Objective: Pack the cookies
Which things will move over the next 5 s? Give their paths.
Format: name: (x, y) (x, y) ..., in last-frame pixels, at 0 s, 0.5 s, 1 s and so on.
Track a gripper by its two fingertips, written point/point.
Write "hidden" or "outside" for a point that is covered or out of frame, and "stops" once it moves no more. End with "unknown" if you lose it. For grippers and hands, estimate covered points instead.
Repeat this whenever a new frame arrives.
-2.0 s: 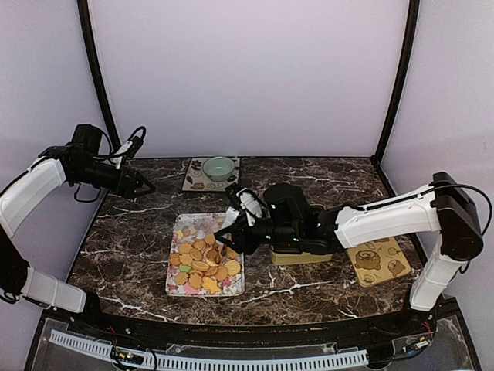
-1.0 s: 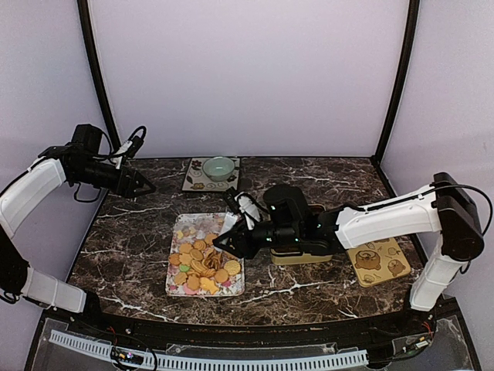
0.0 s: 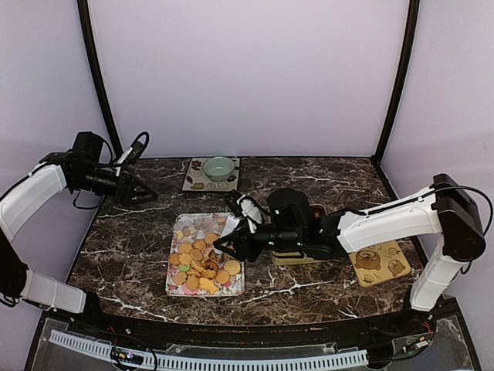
robot's right gripper: (215, 245)/(223, 236) (215, 244)/(226, 231) (212, 243)/(224, 229) (212, 238)/(221, 227) (215, 233)/(221, 226) (215, 228)/(221, 222) (216, 214)/(221, 209) (214, 224)/(221, 216) (213, 225)/(219, 218) (210, 225)/(216, 219) (207, 221)/(213, 215)

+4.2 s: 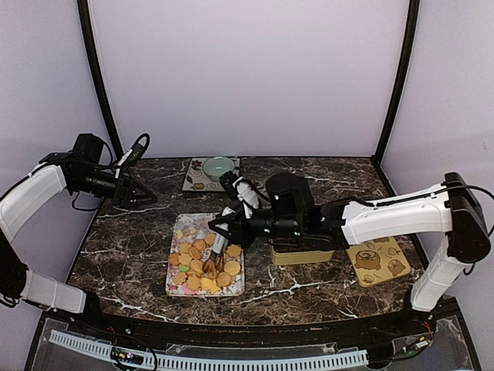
white-handled tongs: (219, 241) (218, 239) (216, 237) (218, 234) (221, 230) (220, 230) (218, 232) (216, 231) (216, 232) (220, 230) (223, 228)
robot's right gripper: (210, 226)/(216, 220) (207, 222)/(214, 215) (207, 220)/(213, 214) (209, 215)/(215, 210) (214, 206)/(219, 202) (209, 213)/(217, 206) (207, 213)/(214, 208) (206, 212)/(213, 206) (205, 213)/(211, 208) (214, 207)/(220, 202) (218, 206)/(227, 200)

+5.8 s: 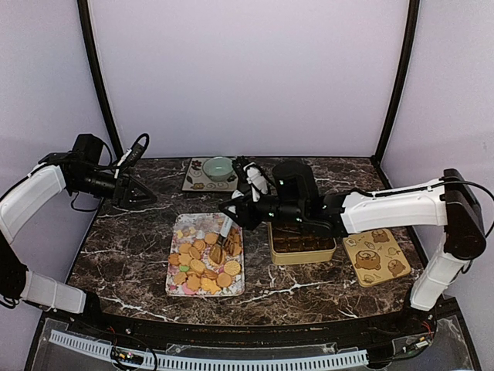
white-handled tongs: (227, 227) (225, 229) (219, 232) (222, 235) (224, 233) (224, 231) (223, 230) (217, 238) (214, 233) (213, 238) (212, 239)
robot's right gripper: (220, 207)/(228, 201) (218, 210)/(225, 205) (211, 214)/(218, 208) (212, 217)/(219, 210) (215, 211)/(223, 206) (217, 209)/(223, 206) (214, 207)/(220, 203) (208, 219)/(215, 214) (201, 215)/(207, 209) (200, 223)/(205, 217) (201, 221)/(207, 215)

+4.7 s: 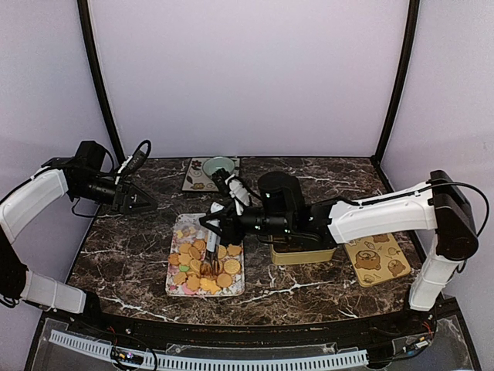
white-handled tongs: (212, 240) (213, 234) (226, 215) (263, 187) (286, 177) (286, 180) (284, 178) (259, 191) (220, 217) (206, 228) (193, 239)
round tan cookie: (211, 271) (211, 267) (219, 249) (251, 221) (277, 211) (278, 214) (277, 216) (277, 216) (277, 216) hidden hidden
robot's right gripper: (201, 222)/(206, 217) (201, 219)/(207, 213) (212, 194)/(217, 189) (260, 158)/(267, 155) (284, 153)/(290, 150) (280, 161)/(285, 157) (276, 161)/(283, 156) (271, 150)/(276, 146) (203, 203)/(209, 197) (179, 217)/(186, 209) (171, 227)/(178, 217)

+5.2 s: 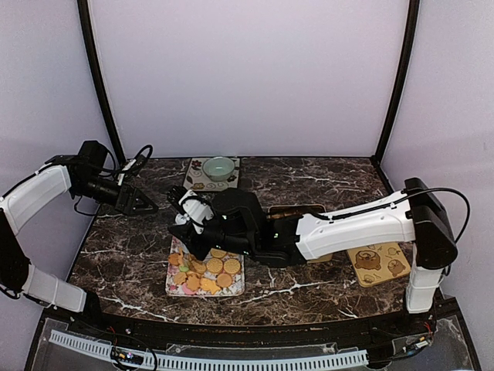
white-handled tongs: (187, 243) (208, 215) (229, 187) (247, 188) (222, 214) (208, 202) (205, 200) (204, 196) (203, 194) (208, 195) (209, 194)
round tan cookie: (198, 267) (208, 256) (217, 246) stops
robot's left gripper: (148, 204)/(157, 209) (149, 205)/(157, 208) (150, 204)/(157, 208) (150, 203)/(158, 206) (161, 204)/(161, 206) (179, 218)/(174, 220) (180, 222)/(176, 224) (180, 227)/(177, 228) (179, 232)/(179, 232) (178, 229)/(178, 229) (177, 223)/(177, 223)
robot's right gripper: (170, 230)/(177, 221) (177, 226)/(184, 219) (219, 167)/(226, 162) (250, 158)/(256, 154) (219, 190)/(223, 188) (211, 171)/(214, 172) (210, 168)/(214, 169) (209, 165)/(212, 165) (203, 162)/(208, 162) (217, 165)/(219, 169) (217, 169)/(217, 176)

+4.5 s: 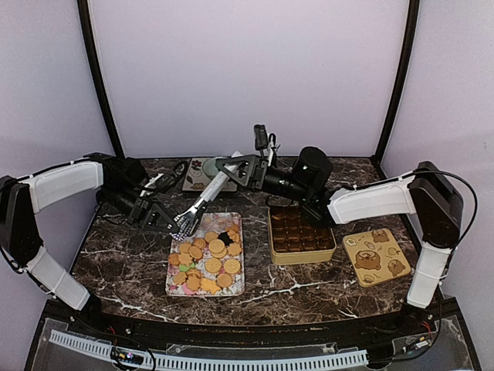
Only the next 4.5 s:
white-handled tongs: (208, 195) (209, 194) (210, 193) (211, 193) (211, 196) (212, 199) (215, 203) (218, 209) (219, 215) (219, 218)
robot's left gripper: (178, 229)/(178, 229) (177, 223)/(177, 223) (175, 227)/(175, 227) (174, 229)/(174, 230) (174, 231)/(174, 231) (174, 231)/(173, 233) (168, 218)/(168, 228) (151, 198)/(159, 206) stops
robot's right gripper: (217, 165)/(219, 170) (218, 168)/(218, 175) (215, 176)/(211, 183) (214, 183)/(211, 188) (213, 187)/(212, 188) (215, 193)/(216, 192) (221, 191)/(224, 188) (214, 208)/(222, 200) (216, 214)/(225, 205) (214, 219)/(224, 209)

